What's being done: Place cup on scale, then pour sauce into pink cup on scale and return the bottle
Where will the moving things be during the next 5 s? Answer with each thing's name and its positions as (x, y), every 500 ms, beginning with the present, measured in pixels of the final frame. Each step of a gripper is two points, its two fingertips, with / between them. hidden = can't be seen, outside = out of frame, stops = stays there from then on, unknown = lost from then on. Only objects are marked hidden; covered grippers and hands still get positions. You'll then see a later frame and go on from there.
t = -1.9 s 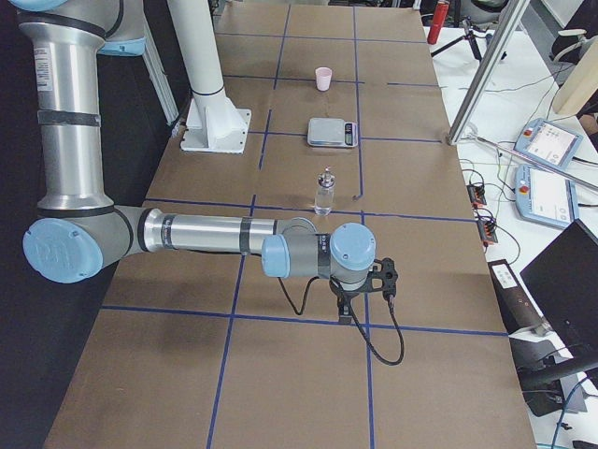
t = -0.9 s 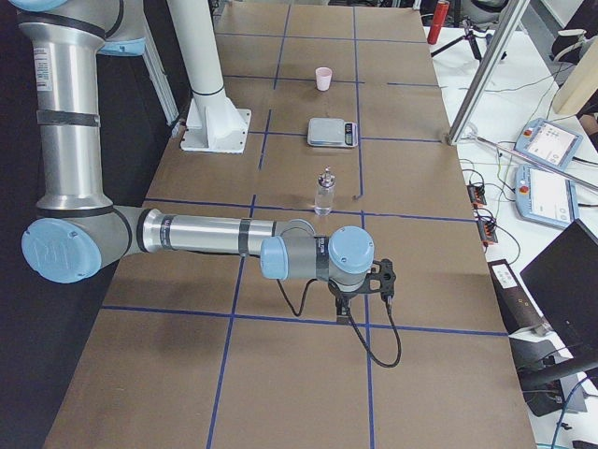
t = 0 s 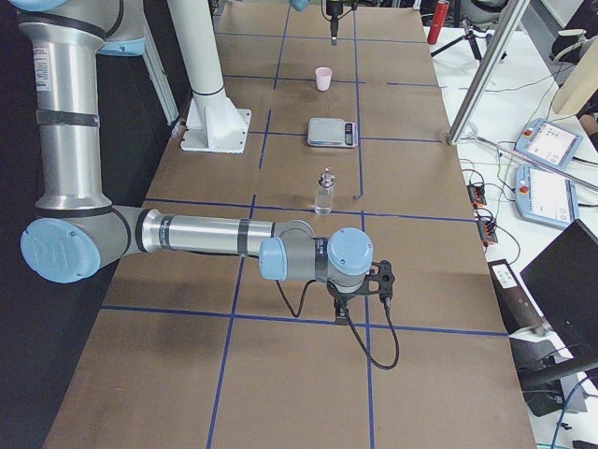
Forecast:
pink cup: (323, 79) (323, 79) (323, 79) (323, 79) (323, 79) (325, 75) (327, 70) (339, 71) (336, 95) (333, 107) (331, 112)
robot's left gripper: (334, 44)/(333, 50) (324, 59)/(325, 66) (324, 64)/(325, 71) (325, 66)/(326, 74) (325, 70)/(326, 76) (323, 75)/(324, 77) (327, 68)/(327, 68) (338, 68)/(338, 69) (332, 97)/(332, 98) (328, 110)/(329, 111) (326, 114)/(326, 114)
robot's right gripper: (340, 281)/(340, 315) (341, 281)/(341, 314) (341, 281)/(341, 314) (342, 280)/(342, 314) (343, 279)/(344, 313) (344, 279)/(344, 312) (344, 278)/(345, 311) (347, 271)/(349, 305) stops

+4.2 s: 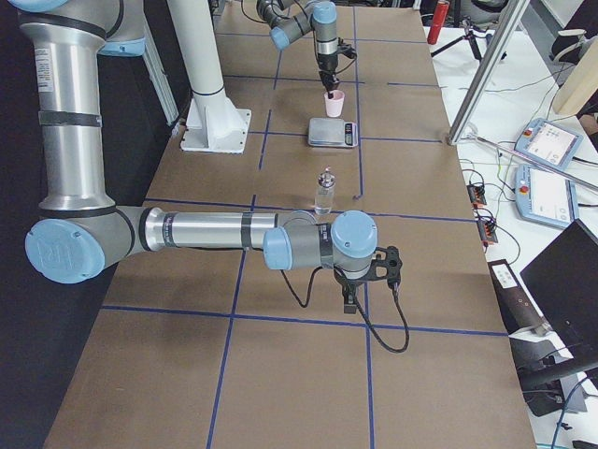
pink cup: (335, 104) (332, 109) (330, 114) (328, 119) hidden hidden (328, 119) stops
robot's left gripper: (330, 104)/(330, 104) (327, 113)/(327, 113) (325, 112)/(327, 115) (325, 85)/(332, 94) (347, 42)/(354, 48) (364, 9)/(368, 16) outside/(368, 1) outside outside/(355, 1) stops
robot's right gripper: (349, 270)/(350, 303) (350, 269)/(350, 302) (350, 269)/(350, 302) (355, 258)/(355, 292) (357, 210)/(354, 241) (333, 151)/(325, 177) (310, 146)/(303, 168) (302, 151)/(296, 171) (312, 167)/(307, 186) (318, 179)/(314, 197) (320, 188)/(316, 206)

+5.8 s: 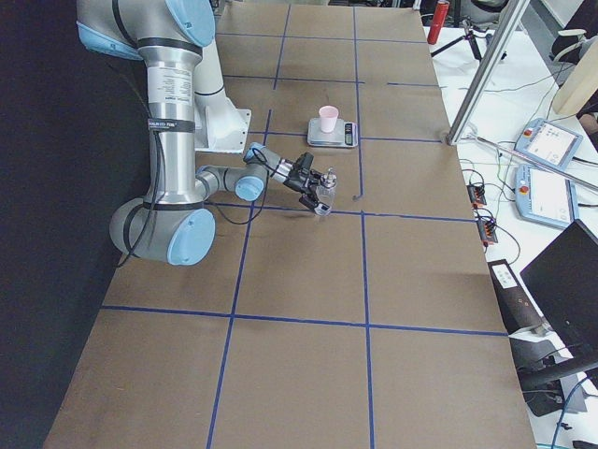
clear glass sauce bottle: (325, 195) (333, 178) (342, 162) (343, 141) (339, 131) (332, 128) (336, 129) (340, 129) (341, 127) stops
robot's right gripper: (334, 191)/(329, 209) (341, 186)/(339, 199) (349, 162)/(351, 173) (353, 143)/(357, 149) (342, 132)/(347, 131) (338, 135)/(343, 129) (340, 134)/(345, 125) (348, 135)/(353, 124) (348, 136)/(353, 123) (344, 134)/(348, 121) (346, 131)/(349, 115)

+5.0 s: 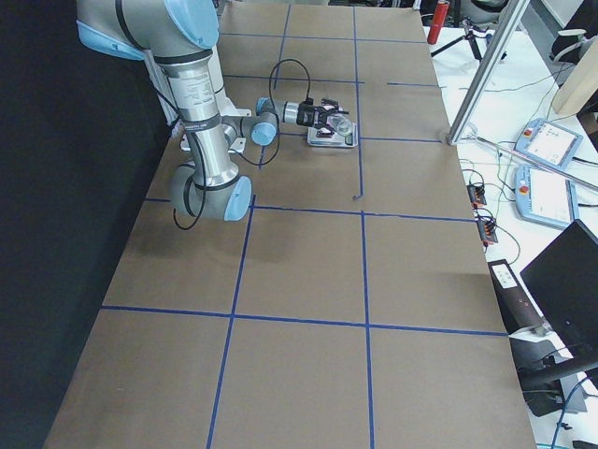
clear glass sauce bottle: (340, 123) (340, 121) (339, 124) (338, 127) (338, 136) (340, 148) (341, 161) (340, 173) (340, 183) (339, 186) (339, 190)
robot's right gripper: (346, 131)/(349, 115) (347, 129)/(350, 113) (347, 131)/(350, 117) (346, 133)/(349, 122) (344, 137)/(348, 130) (344, 147)/(349, 147) (348, 163)/(352, 169) (349, 173)/(352, 183) (348, 182)/(350, 195) (349, 188)/(350, 201) (348, 189)/(349, 203)

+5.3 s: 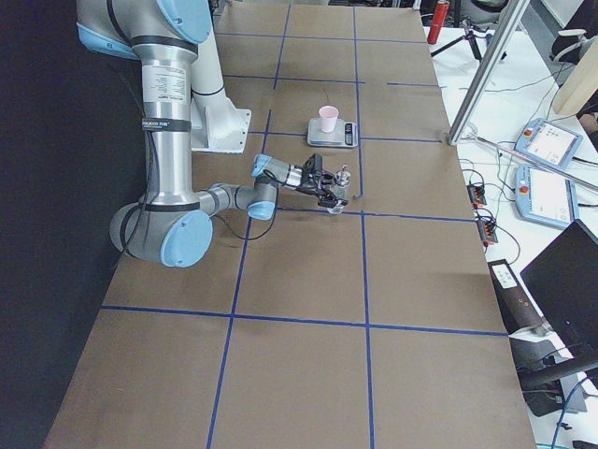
robot's right gripper: (347, 190)/(347, 203) (345, 190)/(346, 204) (344, 192)/(344, 205) (343, 192)/(344, 206) (340, 189)/(341, 208) (335, 187)/(337, 207) (326, 189)/(328, 209) (313, 190)/(316, 209) (293, 179)/(295, 199) (290, 160)/(287, 183) (301, 161)/(300, 186)

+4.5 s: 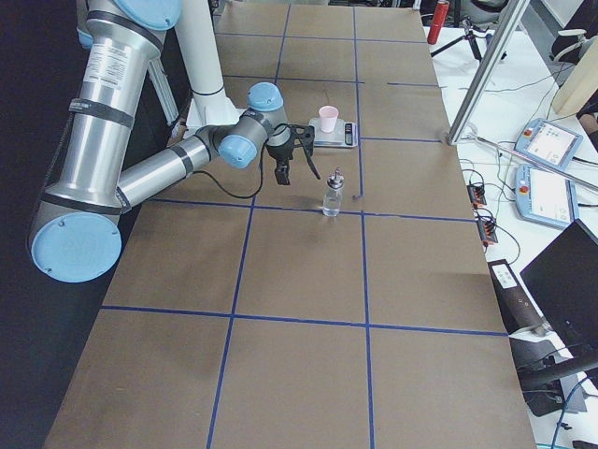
robot's right gripper: (290, 161)/(287, 184) (300, 160)/(299, 185) (321, 203)/(327, 230) (322, 256)/(332, 286) (328, 296)/(338, 328) (334, 287)/(339, 320) (334, 273)/(334, 306) stops

